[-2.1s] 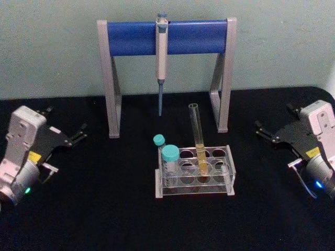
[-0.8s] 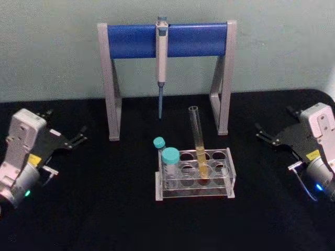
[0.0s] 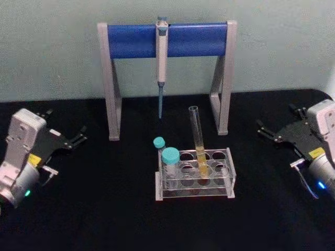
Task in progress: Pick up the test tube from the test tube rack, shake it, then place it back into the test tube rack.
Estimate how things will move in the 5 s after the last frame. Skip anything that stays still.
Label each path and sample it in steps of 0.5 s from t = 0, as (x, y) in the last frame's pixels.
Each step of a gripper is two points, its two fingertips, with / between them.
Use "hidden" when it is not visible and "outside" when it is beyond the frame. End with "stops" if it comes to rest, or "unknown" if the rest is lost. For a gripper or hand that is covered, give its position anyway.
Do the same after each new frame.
glass test tube with yellow liquid: (199, 141) (199, 141) (199, 141) (199, 141) (199, 141) (199, 141) (199, 141) (199, 141) (200, 142) (200, 142) (206, 118)
robot's right gripper: (262, 123)/(292, 107) (246, 119)/(275, 101) (211, 135)/(234, 112) (193, 135)/(215, 112) (186, 133)/(208, 112) (184, 132)/(206, 112) (185, 132)/(206, 112) (188, 127)/(201, 116) (193, 124)/(198, 120) (193, 124)/(199, 120) (200, 105)/(205, 100)

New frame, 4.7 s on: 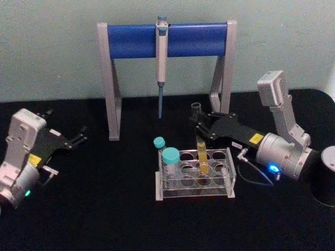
glass test tube with yellow liquid: (200, 138) (210, 105) (217, 92) (222, 84) (216, 87) (221, 86) (226, 84) (232, 82) (229, 83) (226, 84) (223, 85)
robot's right gripper: (194, 120)/(199, 116) (207, 88)/(213, 84) (221, 70)/(228, 65) (222, 70)/(229, 65) (216, 73)/(222, 68) (221, 93)/(226, 88) (240, 83)/(246, 76) (227, 69)/(234, 64) (224, 93)/(228, 88) (235, 82)/(242, 76) (222, 67)/(228, 62)

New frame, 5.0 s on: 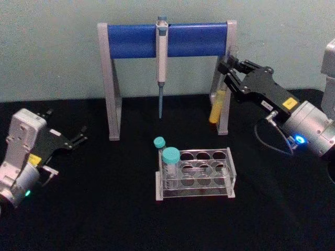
glass test tube with yellow liquid: (223, 85) (224, 107) (228, 103) (229, 88) (208, 94) (213, 90) (218, 87) (216, 93) (210, 108) (206, 124) (203, 133)
robot's right gripper: (222, 67)/(228, 62) (216, 84)/(220, 79) (236, 91)/(241, 85) (223, 71)/(230, 65) (206, 83)/(211, 79) (230, 90)/(235, 85) (223, 71)/(229, 66) (215, 73)/(221, 69) (207, 95)/(212, 90) (202, 108)/(207, 103) (199, 117)/(204, 112)

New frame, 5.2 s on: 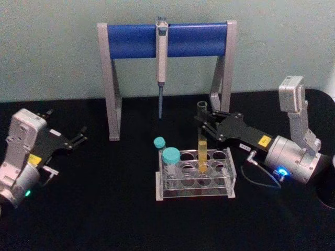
robot's right gripper: (198, 121)/(202, 115) (197, 125)/(202, 120) (196, 127)/(201, 122) (196, 128)/(201, 123) (196, 129)/(200, 123) (194, 129)/(201, 121) (189, 135)/(205, 116) (188, 136)/(207, 115) (209, 103)/(233, 82) (240, 105)/(273, 91) (241, 131)/(272, 119)

